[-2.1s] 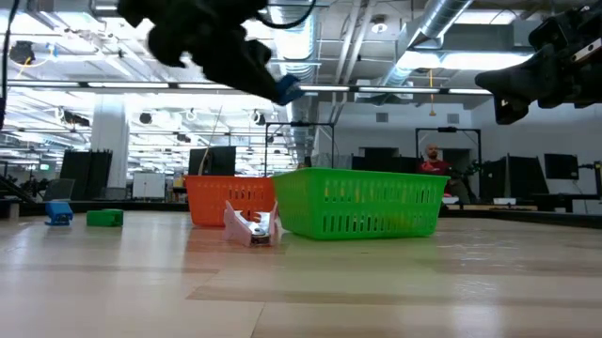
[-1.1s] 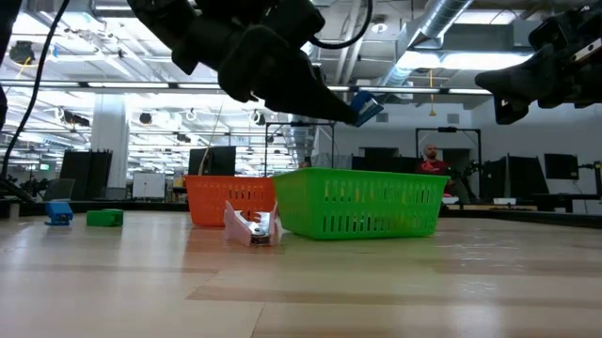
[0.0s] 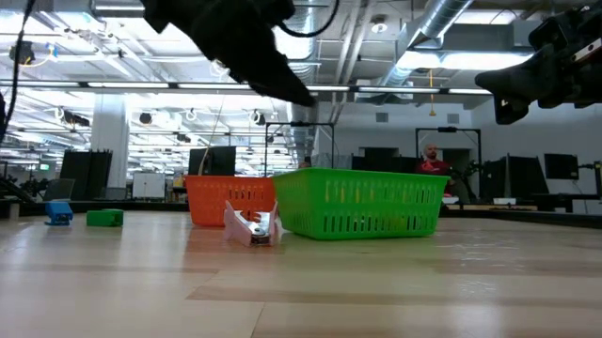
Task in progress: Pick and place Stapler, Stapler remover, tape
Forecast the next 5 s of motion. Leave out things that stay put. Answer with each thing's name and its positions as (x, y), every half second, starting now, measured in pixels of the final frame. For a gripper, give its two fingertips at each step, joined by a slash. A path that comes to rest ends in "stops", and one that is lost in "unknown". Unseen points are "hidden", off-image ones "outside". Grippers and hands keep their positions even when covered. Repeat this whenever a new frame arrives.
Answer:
pink staple remover: (250, 226) (250, 226) (250, 226) (250, 226) (250, 226) (250, 226) (250, 226) (247, 226) (243, 185) (245, 160) (253, 146)
robot's left gripper: (314, 103)/(309, 95) (251, 104)/(239, 94) (225, 90)/(195, 80) (251, 87)/(218, 83) (248, 144)/(215, 147) (239, 197)/(210, 201) (235, 209)/(218, 212) (228, 211)/(227, 211) (233, 176)/(233, 176) (228, 116)/(228, 116) (251, 129)/(251, 129)

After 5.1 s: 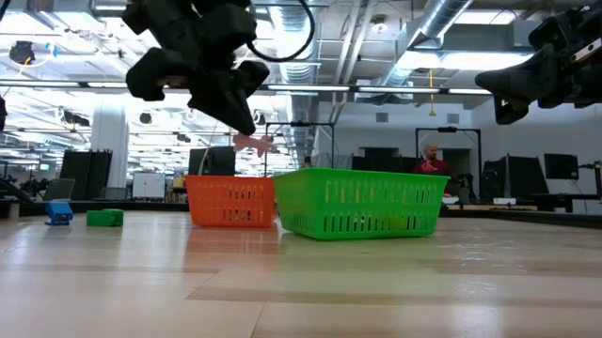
robot's left gripper: (250, 133)/(250, 133) (243, 138)/(242, 138) (250, 141)/(242, 143) (225, 135)/(208, 134) (163, 154)/(140, 146) (129, 188)/(101, 182) (131, 203)/(90, 201) (130, 212)/(85, 212) (124, 224)/(87, 225) (118, 224)/(94, 225) (115, 224)/(98, 225)

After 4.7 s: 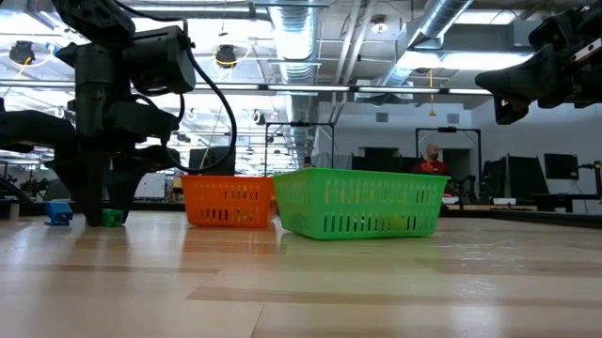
green mini stapler: (106, 218) (108, 218) (137, 175) (166, 132) (209, 101) (273, 87) (309, 95) (333, 114) (336, 137) hidden hidden
robot's left gripper: (117, 225)/(96, 225) (115, 224)/(98, 225) (125, 209)/(110, 208) (146, 158)/(131, 155) (225, 107)/(214, 102) (288, 92)/(281, 87) (322, 84)/(316, 81) (344, 123)/(339, 122) (347, 135)/(342, 134) (349, 136)/(340, 129) (316, 102)/(309, 94)

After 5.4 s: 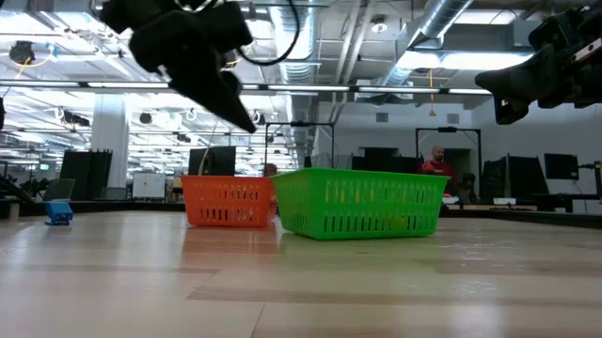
robot's left gripper: (255, 132)/(244, 124) (210, 124)/(195, 112) (179, 108)/(156, 91) (182, 101)/(152, 87) (148, 121)/(100, 117) (94, 159)/(34, 149) (86, 184)/(13, 176) (88, 202)/(16, 199) (76, 214)/(11, 214) (64, 214)/(30, 214) (58, 214)/(41, 214)

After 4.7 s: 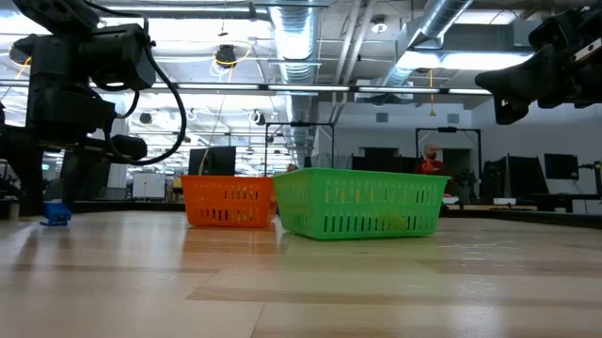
blue mini stapler: (56, 214) (57, 214) (127, 154) (196, 95) (236, 74) (268, 73) (303, 108) (309, 146) (309, 170) hidden hidden
robot's left gripper: (59, 214)/(36, 214) (59, 213)/(42, 213) (94, 184)/(80, 184) (190, 103)/(180, 102) (223, 73)/(217, 70) (271, 68)/(266, 65) (303, 104)/(298, 102) (305, 164)/(300, 163) (307, 167)/(300, 166) (313, 112)/(300, 103) (280, 70)/(266, 58)

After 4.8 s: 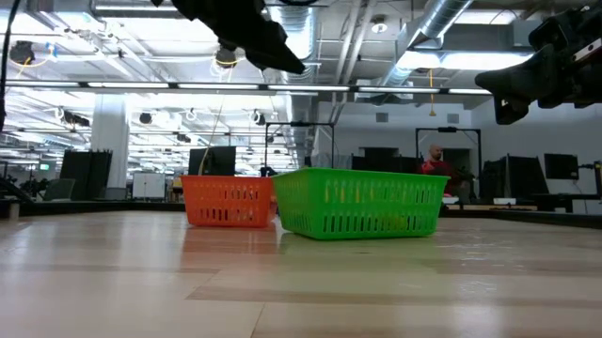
robot's left gripper: (303, 70)/(292, 57) (248, 72)/(235, 64) (243, 87)/(242, 80) (254, 101)/(262, 93) (259, 125)/(275, 120) (252, 169)/(275, 165) (249, 197)/(273, 195) (243, 204)/(263, 204) (247, 206)/(259, 206) (251, 206)/(259, 206) (255, 206)/(255, 206)

